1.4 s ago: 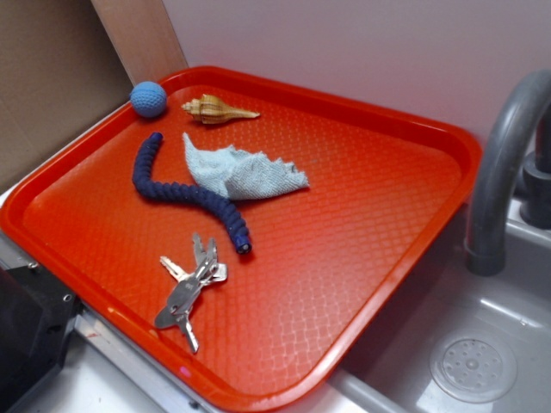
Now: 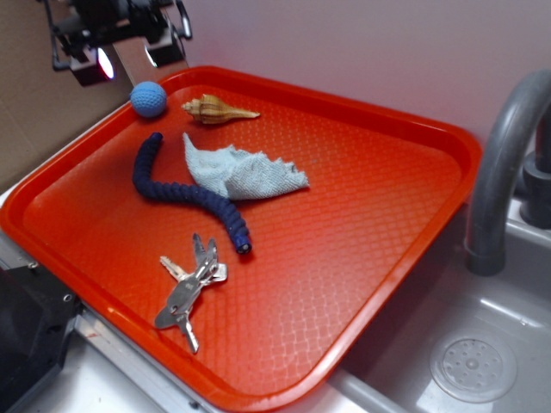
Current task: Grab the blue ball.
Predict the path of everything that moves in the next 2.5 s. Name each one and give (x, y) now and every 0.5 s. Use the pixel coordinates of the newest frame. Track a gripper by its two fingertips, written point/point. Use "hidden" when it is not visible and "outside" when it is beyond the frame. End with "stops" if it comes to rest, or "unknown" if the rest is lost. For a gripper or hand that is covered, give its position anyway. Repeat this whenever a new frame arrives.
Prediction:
blue ball: (148, 99) (148, 99) (148, 98) (145, 98) (139, 98) (133, 99)
robot's right gripper: (117, 73)/(174, 57) (123, 78)/(175, 67) (133, 91)/(183, 84) (141, 99)/(175, 95) (145, 109)/(174, 107) (130, 68)/(160, 68)

